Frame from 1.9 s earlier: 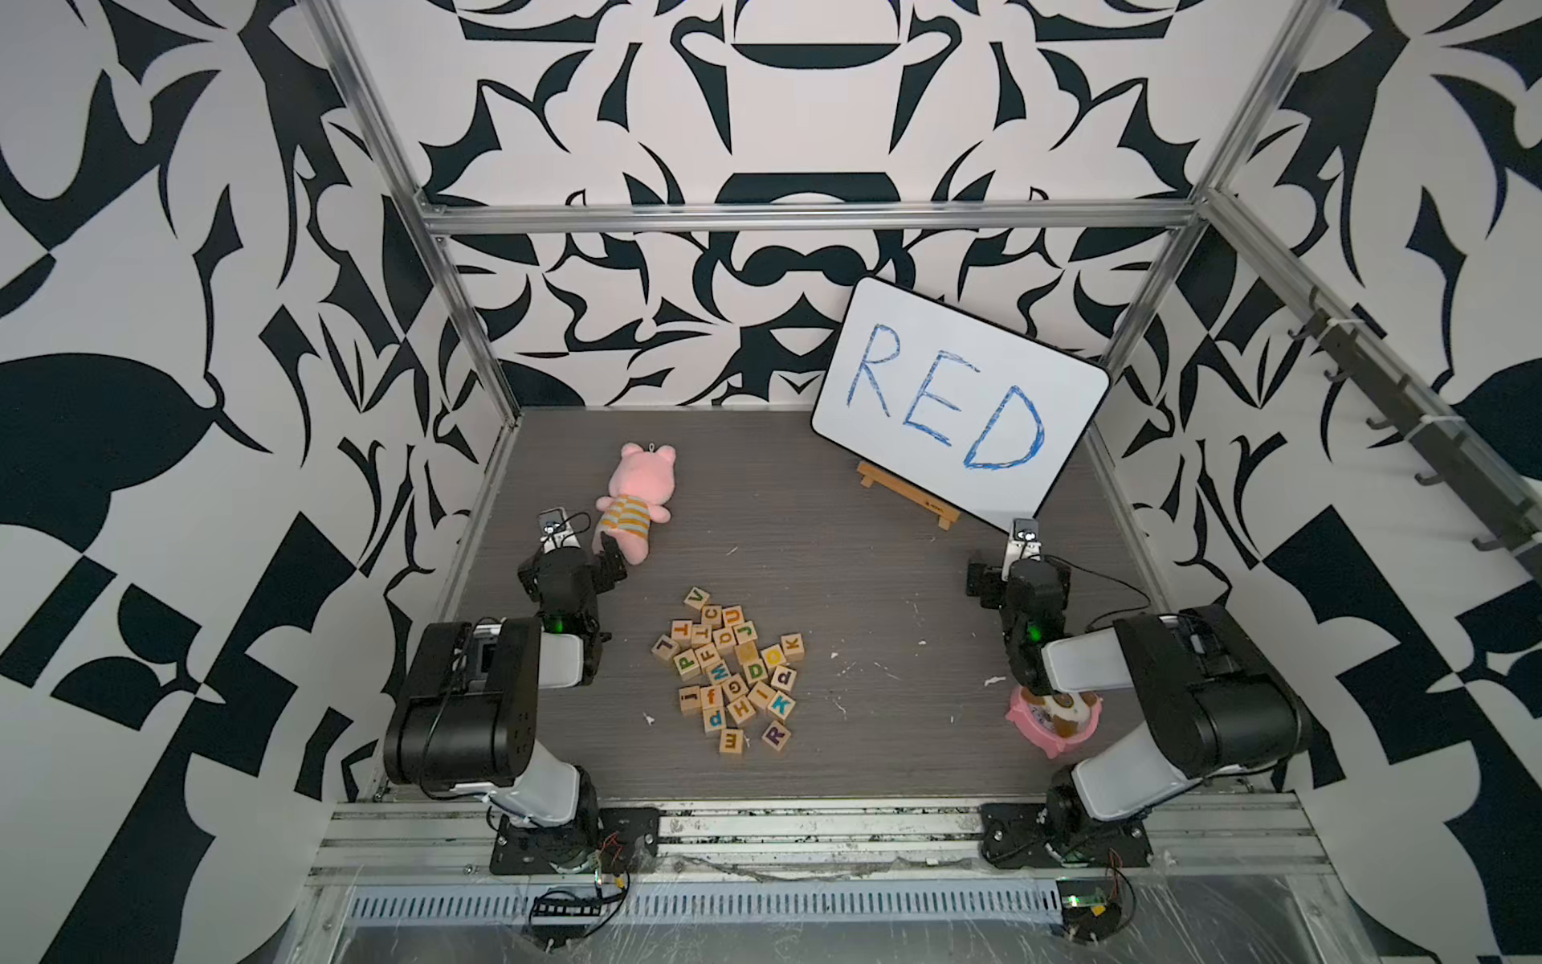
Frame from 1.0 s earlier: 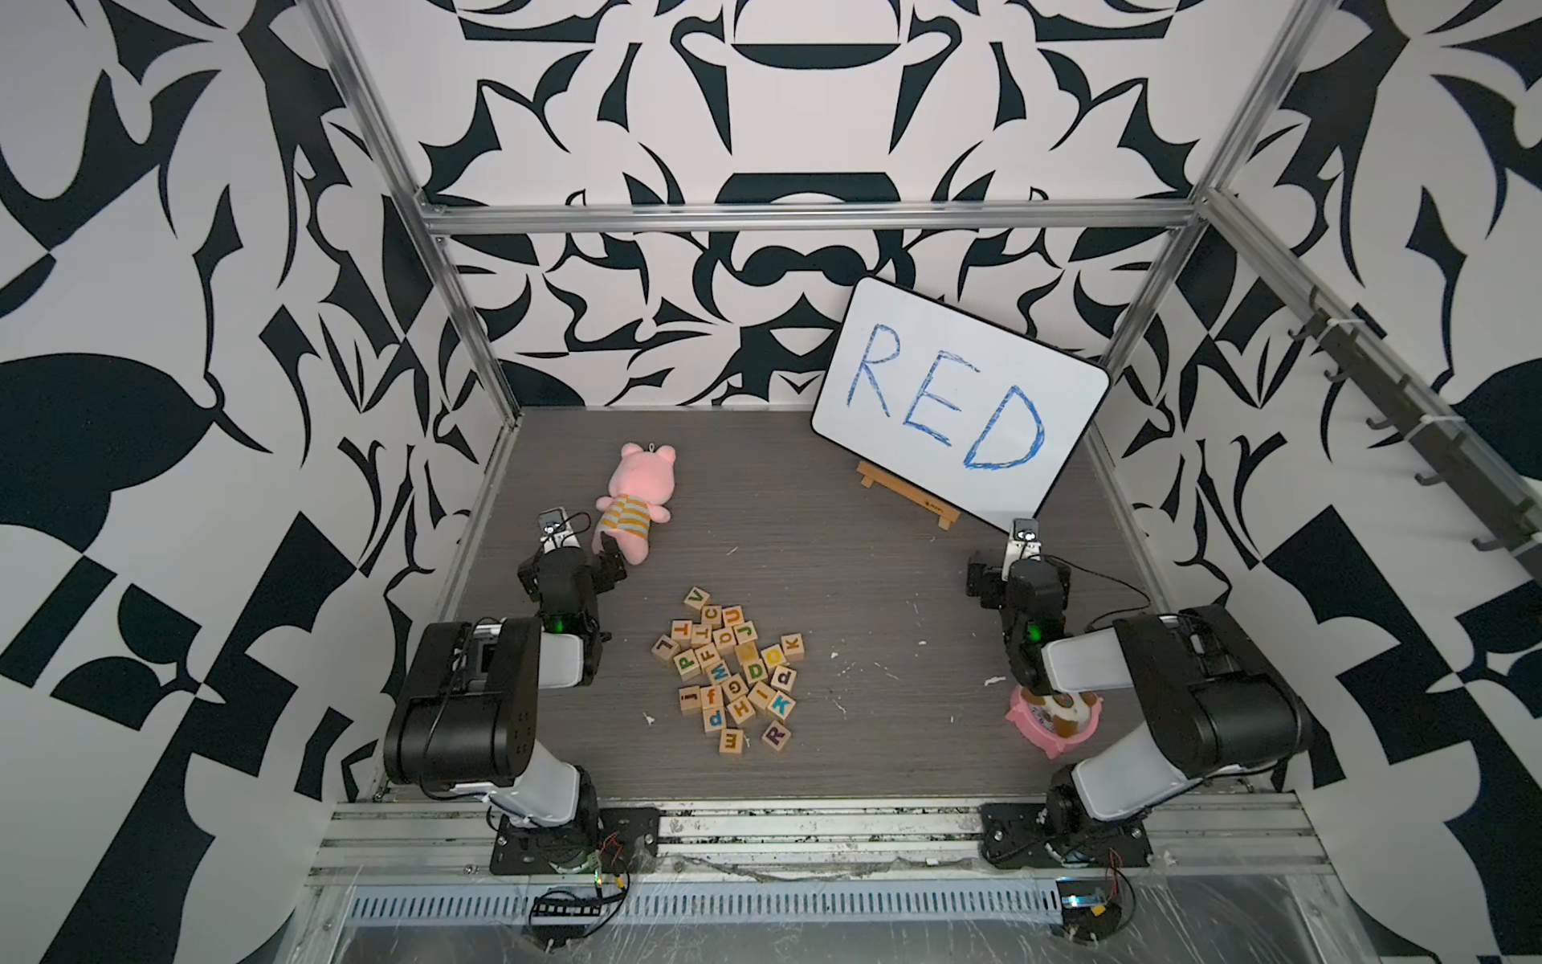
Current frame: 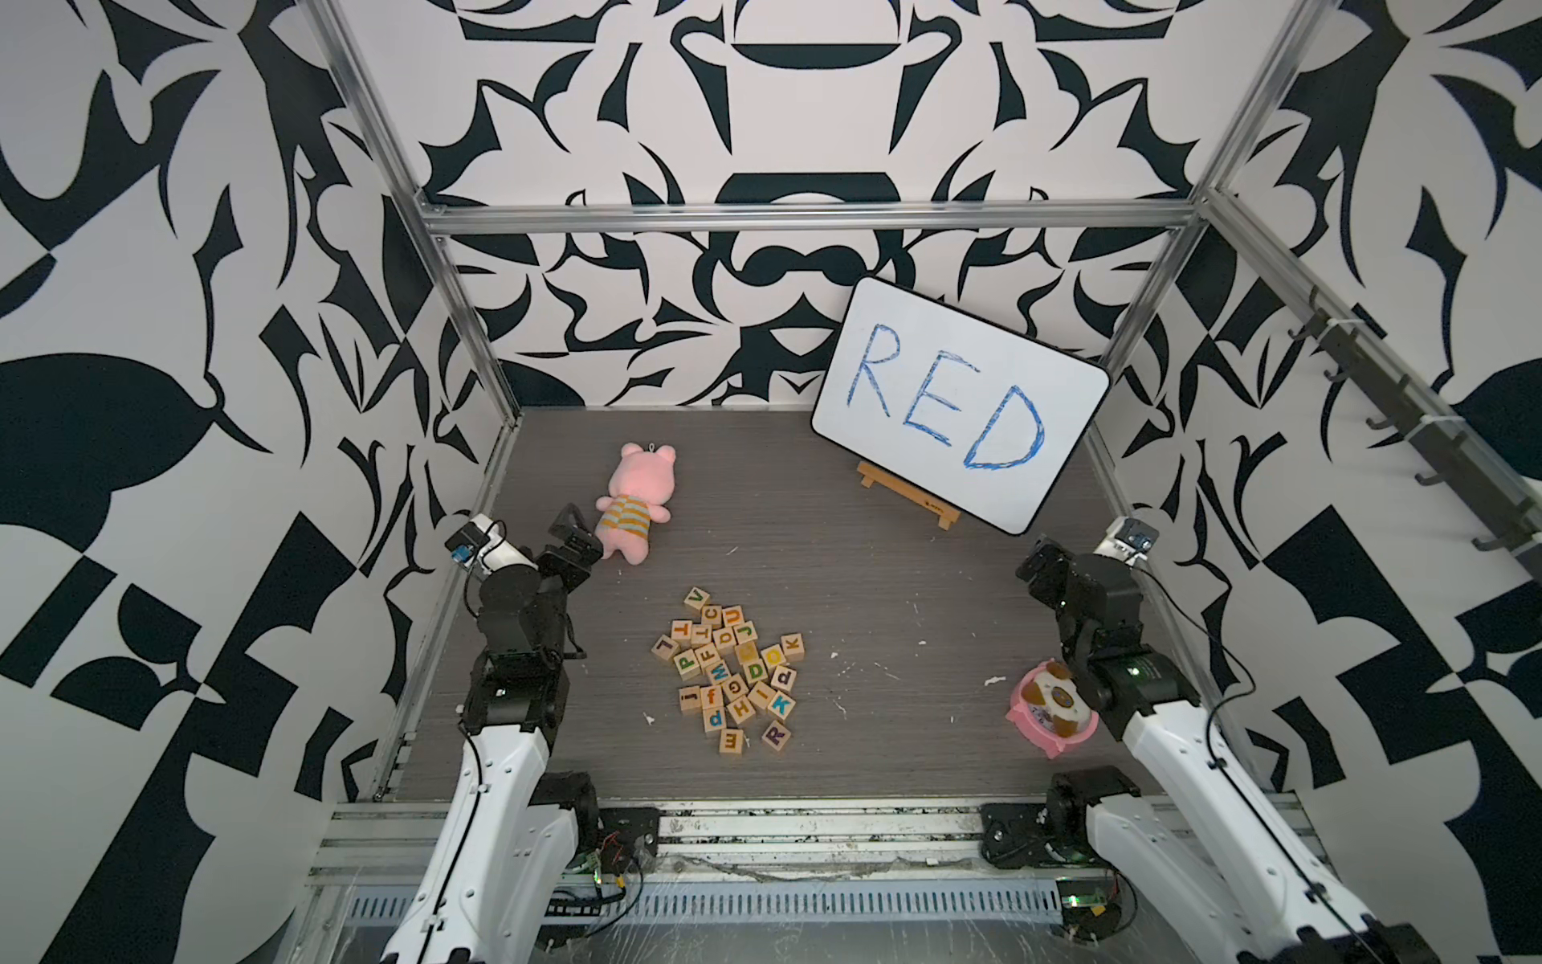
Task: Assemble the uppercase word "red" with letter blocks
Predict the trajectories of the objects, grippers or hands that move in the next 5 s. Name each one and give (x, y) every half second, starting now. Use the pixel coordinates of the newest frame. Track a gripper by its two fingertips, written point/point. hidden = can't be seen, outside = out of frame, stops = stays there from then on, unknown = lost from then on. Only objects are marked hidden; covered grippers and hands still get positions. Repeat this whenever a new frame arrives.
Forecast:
robot's left gripper: (531, 550)/(571, 507) (600, 575)/(629, 524) (665, 600)/(714, 560) (651, 627)/(697, 580) (636, 652)/(677, 597) (633, 665)/(670, 608) (642, 669)/(680, 612) (642, 672)/(680, 615) (654, 662)/(692, 606) stops
robot's right gripper: (1048, 541)/(1101, 577) (1006, 551)/(1049, 578) (897, 583)/(941, 584) (834, 663)/(875, 641) (788, 692)/(831, 670) (778, 698)/(820, 684) (797, 695)/(832, 678) (783, 759)/(814, 729) (779, 771)/(809, 741) (774, 774)/(804, 743) (761, 764)/(791, 732)

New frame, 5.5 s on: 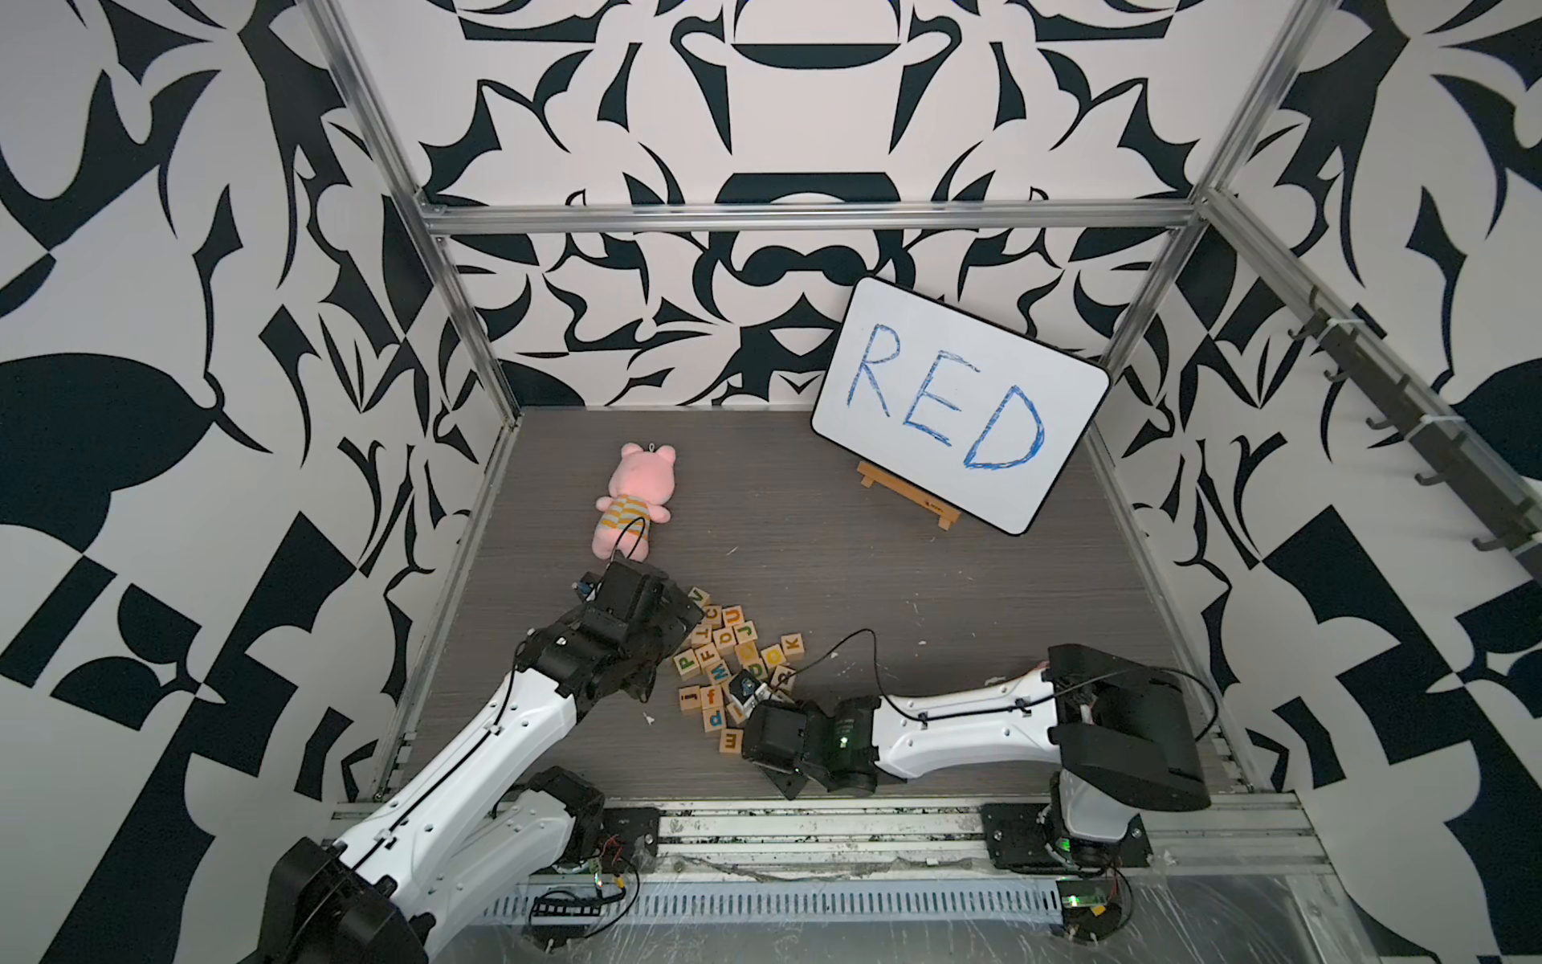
robot's right gripper: (753, 755)/(778, 728) (758, 746)/(770, 732) (777, 731)/(791, 718) (836, 650)/(853, 643) (854, 556)/(871, 557) (813, 555)/(828, 556) (801, 549)/(816, 550) (797, 546)/(811, 547) (791, 547)/(814, 549) (793, 534)/(818, 537) (864, 551)/(891, 546)

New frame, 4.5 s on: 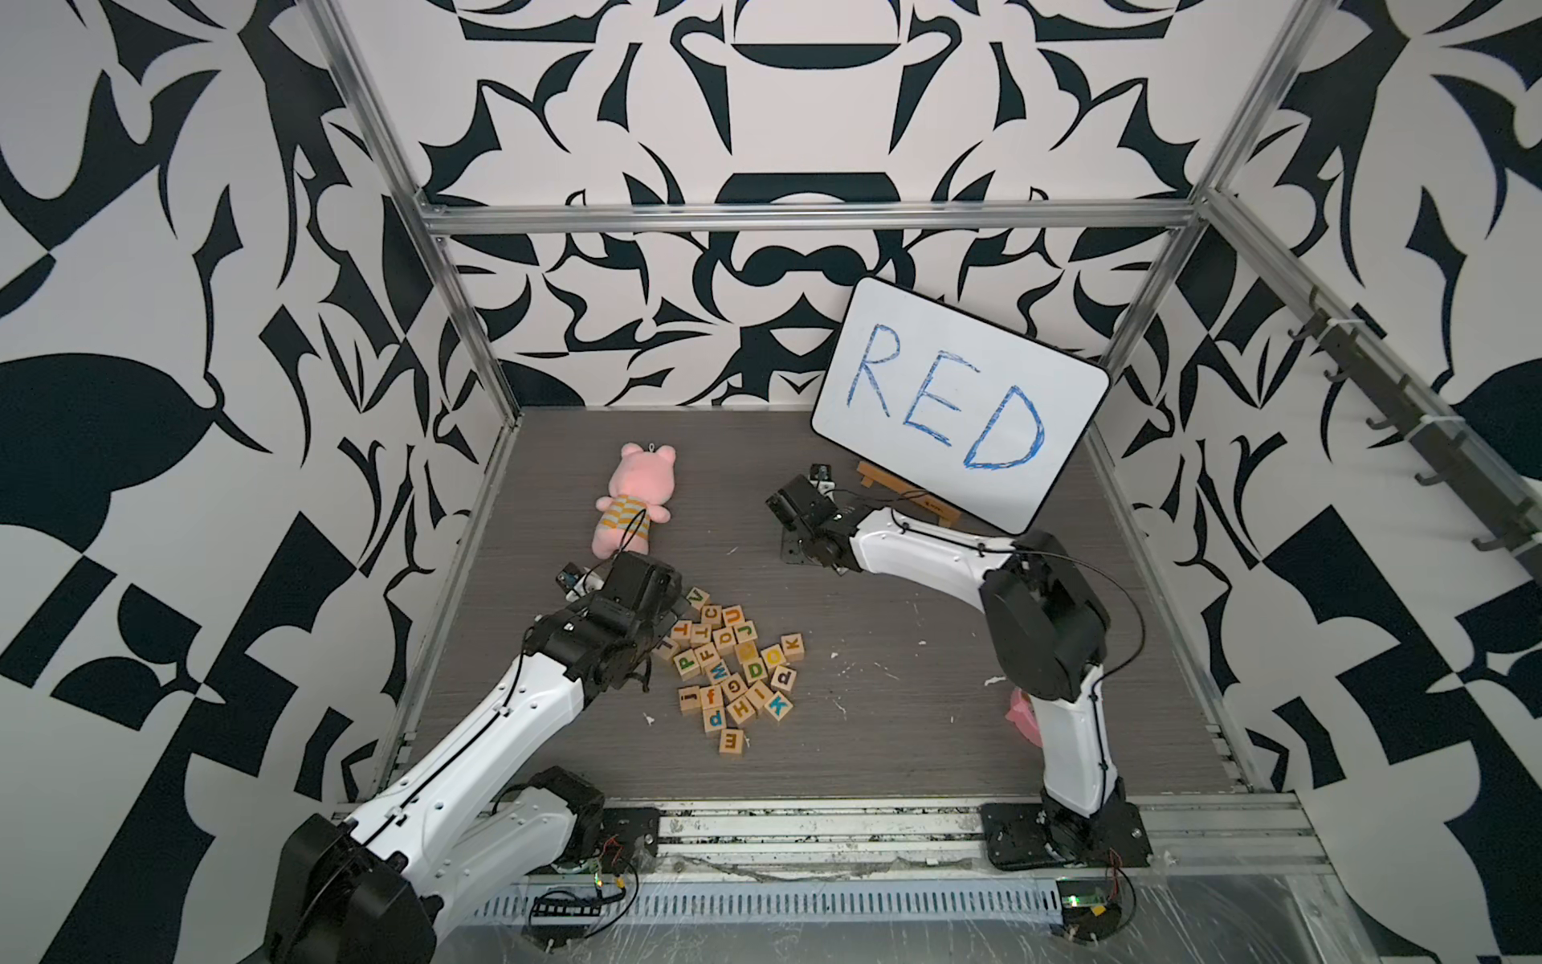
robot's left gripper: (627, 651)/(668, 596) (634, 644)/(675, 590) (638, 662)/(675, 611) (650, 681)/(686, 632) (664, 685)/(701, 641) (670, 688)/(707, 648) (656, 689)/(694, 646) (647, 684)/(683, 638) (641, 688)/(677, 638) (633, 702)/(667, 654) (624, 716)/(656, 666)
robot's right gripper: (793, 534)/(818, 537) (864, 551)/(891, 546) (840, 623)/(861, 611) (826, 649)/(845, 633) (824, 654)/(843, 638) (826, 651)/(846, 634) (821, 660)/(841, 643) (817, 664)/(837, 645) (817, 636)/(849, 622) (758, 743)/(789, 719) (713, 773)/(748, 749)

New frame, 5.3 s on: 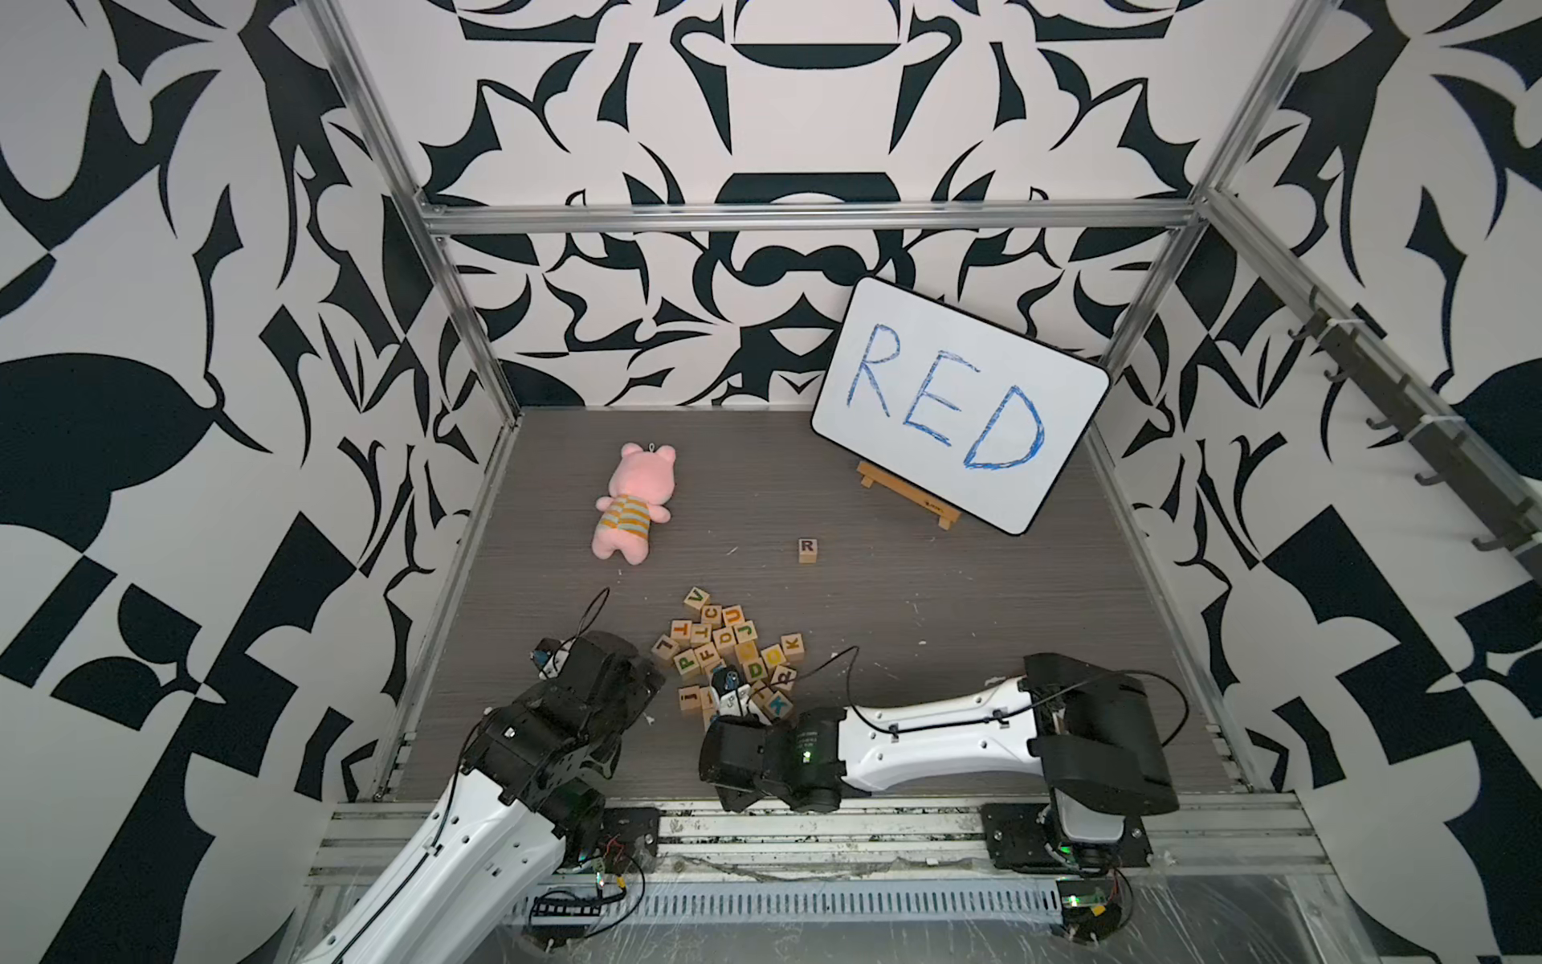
robot's left gripper: (620, 720)/(652, 669) (618, 717)/(650, 666) (618, 718)/(650, 666) (620, 715)/(650, 664) (623, 711)/(649, 664) (656, 674)/(685, 635) (695, 635)/(726, 600) stops
robot's right gripper: (706, 770)/(745, 749) (695, 759)/(734, 745) (712, 742)/(746, 735) (718, 738)/(736, 735) (721, 731)/(739, 725) (787, 674)/(804, 669) (858, 634)/(875, 630) (846, 643)/(862, 637) (846, 643)/(862, 636) (841, 637)/(856, 631) (837, 622)/(852, 617)

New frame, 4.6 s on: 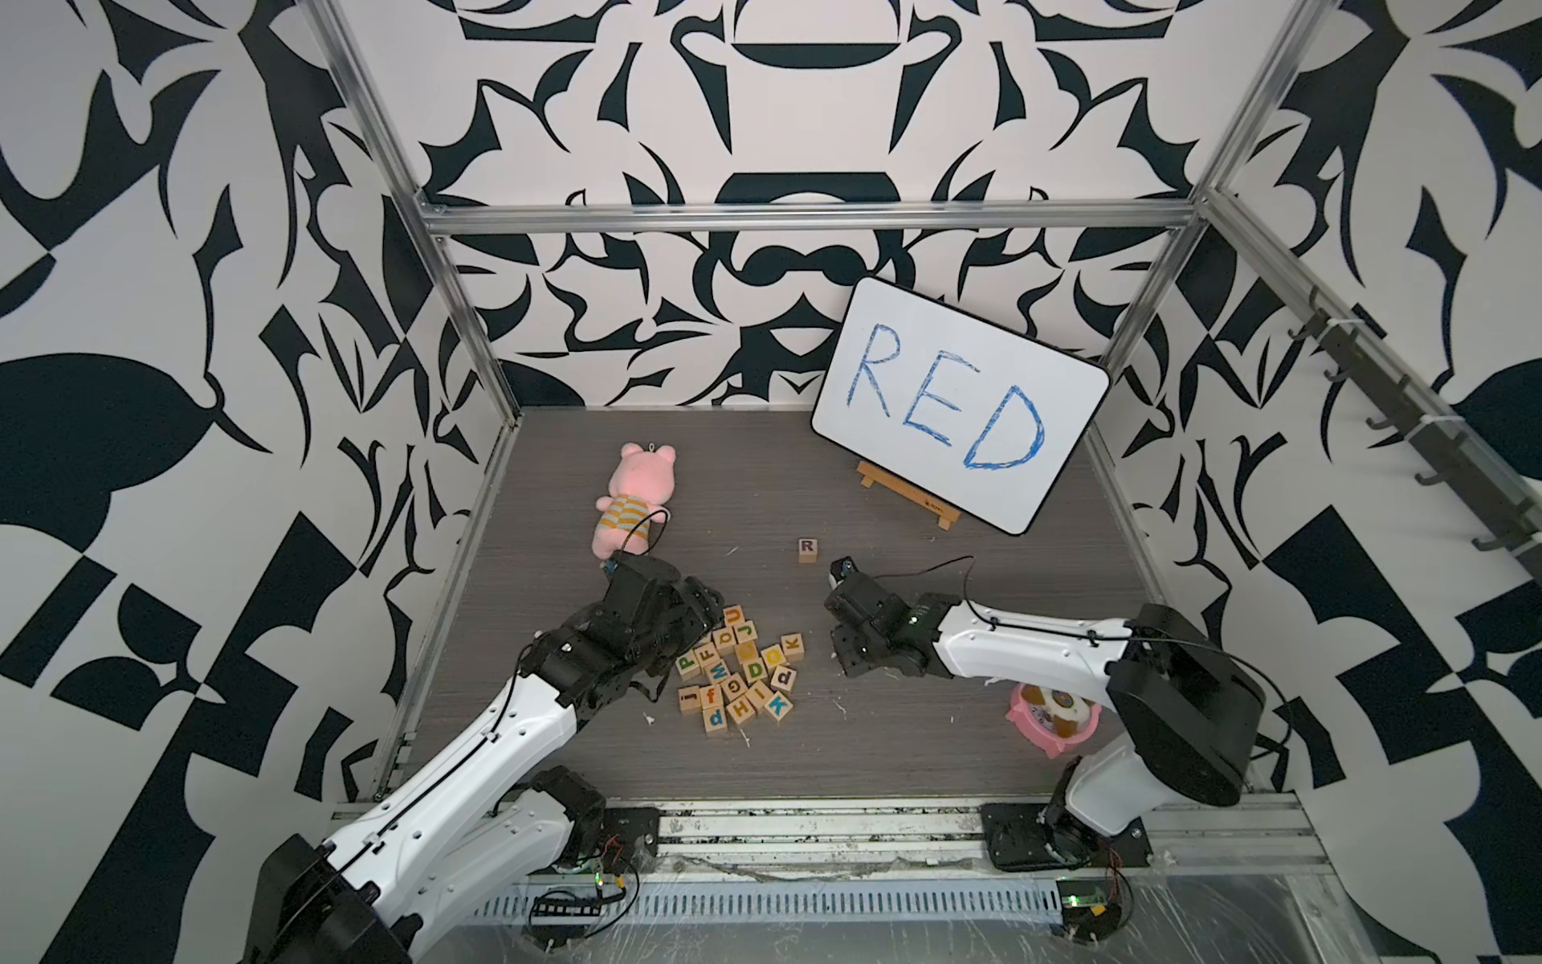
robot's right gripper: (842, 638)/(857, 633) (831, 616)/(846, 611) (828, 616)/(852, 609) (850, 624)/(875, 616) (867, 615)/(890, 612) (860, 597)/(881, 595) (864, 570)/(895, 573) (831, 577)/(863, 582) (833, 591)/(851, 594) (846, 570)/(861, 570) (834, 548)/(848, 548)

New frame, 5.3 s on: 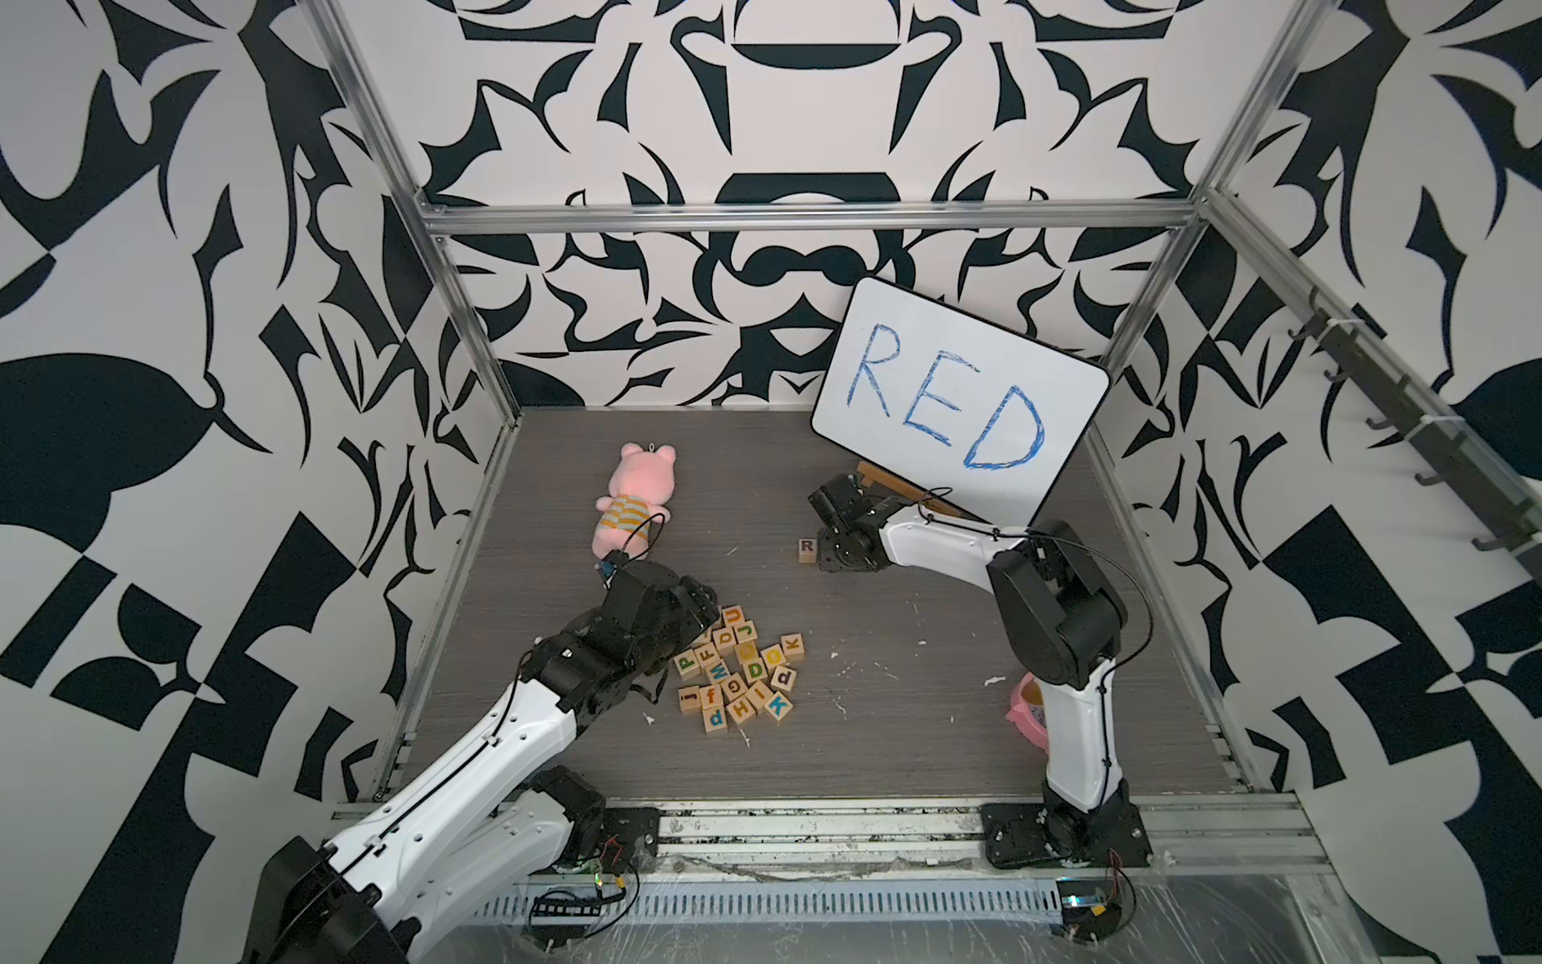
robot's left gripper: (680, 631)/(714, 595) (680, 632)/(715, 596) (681, 633)/(715, 598) (681, 633)/(715, 597) (679, 630)/(714, 593) (674, 632)/(707, 595) (673, 646)/(698, 612) (673, 656)/(697, 619) stops
robot's right gripper: (833, 549)/(848, 549) (830, 546)/(845, 547) (826, 543)/(843, 546) (824, 543)/(843, 546) (826, 527)/(848, 530) (818, 542)/(848, 536) (788, 617)/(812, 604) (799, 644)/(822, 633) (788, 649)/(812, 637) (778, 647)/(801, 635) (772, 647)/(794, 635)

